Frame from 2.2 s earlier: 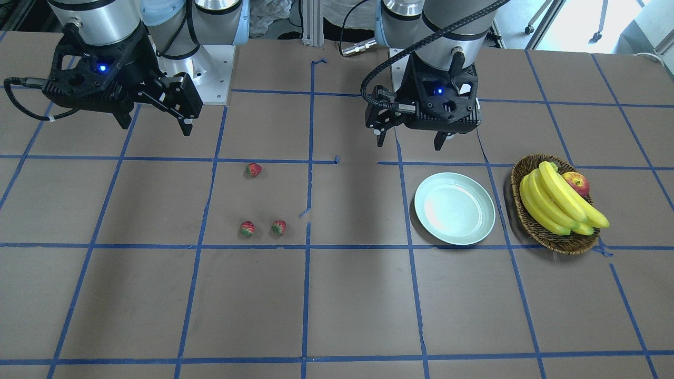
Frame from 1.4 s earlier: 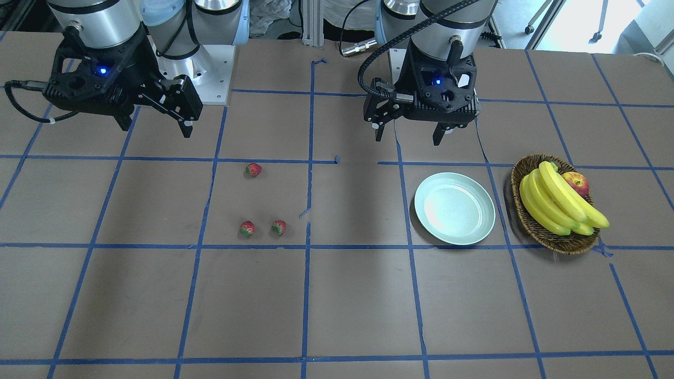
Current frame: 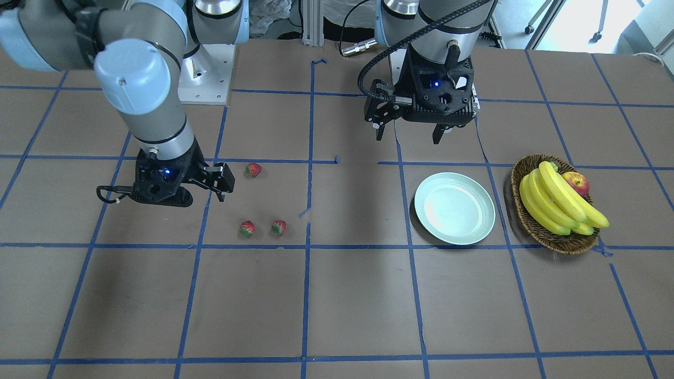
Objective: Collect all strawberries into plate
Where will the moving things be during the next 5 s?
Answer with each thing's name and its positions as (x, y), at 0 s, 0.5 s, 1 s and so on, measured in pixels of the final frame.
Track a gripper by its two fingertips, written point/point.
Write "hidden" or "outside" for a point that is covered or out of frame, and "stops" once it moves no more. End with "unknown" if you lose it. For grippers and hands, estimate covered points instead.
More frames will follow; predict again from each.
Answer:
red strawberry: (247, 228) (247, 228) (247, 228) (249, 232) (251, 237) hidden hidden hidden (338, 203) stops
robot's right gripper: (220, 199)/(174, 194) (247, 225)/(209, 223) (257, 226)/(222, 226) (252, 230)/(231, 230) (255, 240)/(242, 239) (316, 219)/(303, 218) (346, 202)/(331, 202) (345, 209)/(309, 209) (310, 229)/(272, 225) (300, 232)/(265, 227) (290, 232)/(272, 230)

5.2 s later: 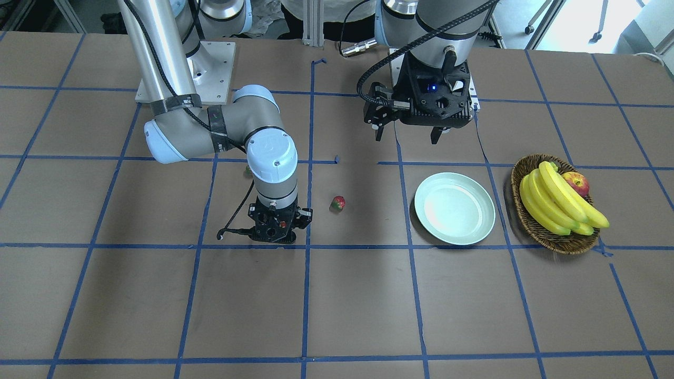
red strawberry: (278, 227) (319, 215) (358, 204) (376, 197) (391, 191) stops
red strawberry: (253, 169) (253, 169) (253, 169) (253, 169) (253, 169) hidden hidden hidden (276, 185) (321, 186) (360, 187)
robot's right gripper: (290, 233)/(276, 232) (340, 221)/(328, 220) (369, 207)/(357, 207) (379, 211)/(347, 212) (329, 220)/(292, 220) (272, 185)/(237, 184) (265, 173)/(232, 171) (257, 175)/(244, 174) (284, 188)/(271, 187) (352, 177)/(338, 177) (366, 188)/(353, 189)

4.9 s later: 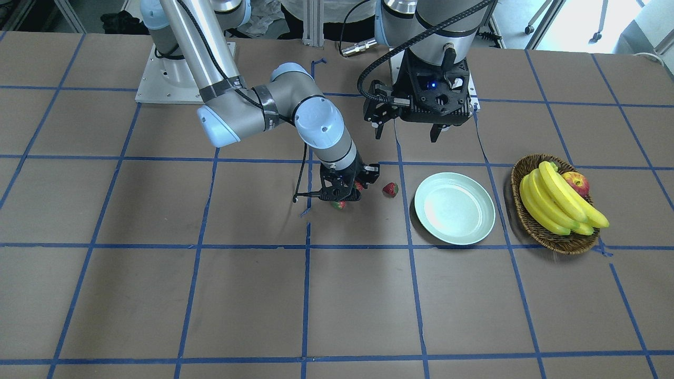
red strawberry: (359, 186) (368, 192) (376, 198) stops
robot's left gripper: (431, 139)/(381, 136) (431, 139)/(381, 136) (431, 138)/(381, 136) (431, 139)/(381, 136) (430, 140)/(380, 138) (428, 144)/(380, 141) (427, 163)/(384, 162) (427, 184)/(390, 180) (416, 190)/(385, 187) (409, 190)/(382, 186) (406, 193)/(383, 186)
robot's right gripper: (366, 187)/(353, 188) (374, 188)/(346, 189) (322, 198)/(283, 201) (229, 181)/(183, 185) (165, 147)/(106, 150) (163, 127)/(104, 130) (164, 125)/(105, 127) (162, 135)/(103, 132) stops

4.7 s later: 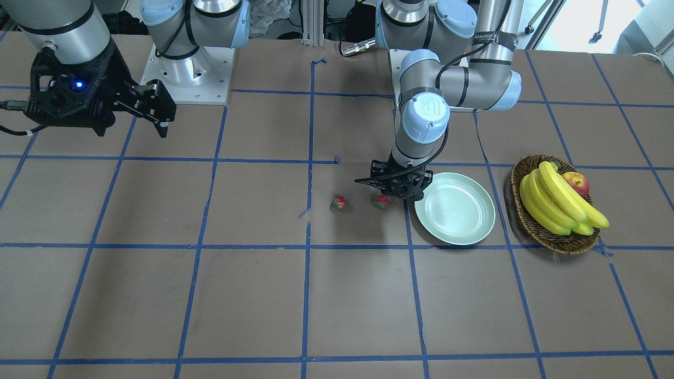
red strawberry: (380, 201) (380, 201) (380, 201) (379, 200) (378, 199) (378, 199) (378, 199) (378, 199) hidden hidden (435, 205)
robot's left gripper: (408, 191)/(382, 186) (405, 193)/(384, 186) (401, 194)/(389, 191) (423, 200)/(410, 197) (455, 202)/(441, 199) (452, 203)/(416, 197) (398, 201)/(366, 198) (388, 200)/(365, 198) (392, 205)/(380, 203) (444, 209)/(431, 207) (452, 206)/(424, 202)

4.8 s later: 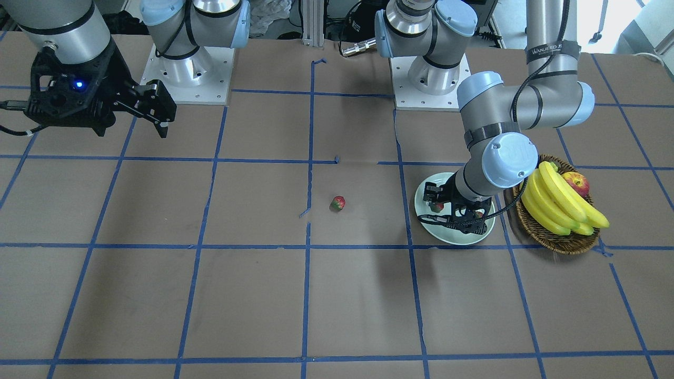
red strawberry: (338, 203) hidden hidden hidden hidden hidden hidden (467, 223) (456, 219) (459, 218) (462, 216)
red strawberry: (437, 206) (433, 203) (429, 199) (425, 197) (425, 197) (425, 197) hidden hidden (425, 197) stops
robot's left gripper: (452, 206)/(432, 203) (428, 207)/(391, 207) (359, 203)/(324, 203) (350, 203)/(322, 203) (346, 206)/(333, 205) (401, 215)/(388, 214) (457, 214)/(442, 211) (467, 213)/(427, 208) (453, 177)/(403, 173) (455, 168)/(402, 164) (454, 158)/(403, 154)

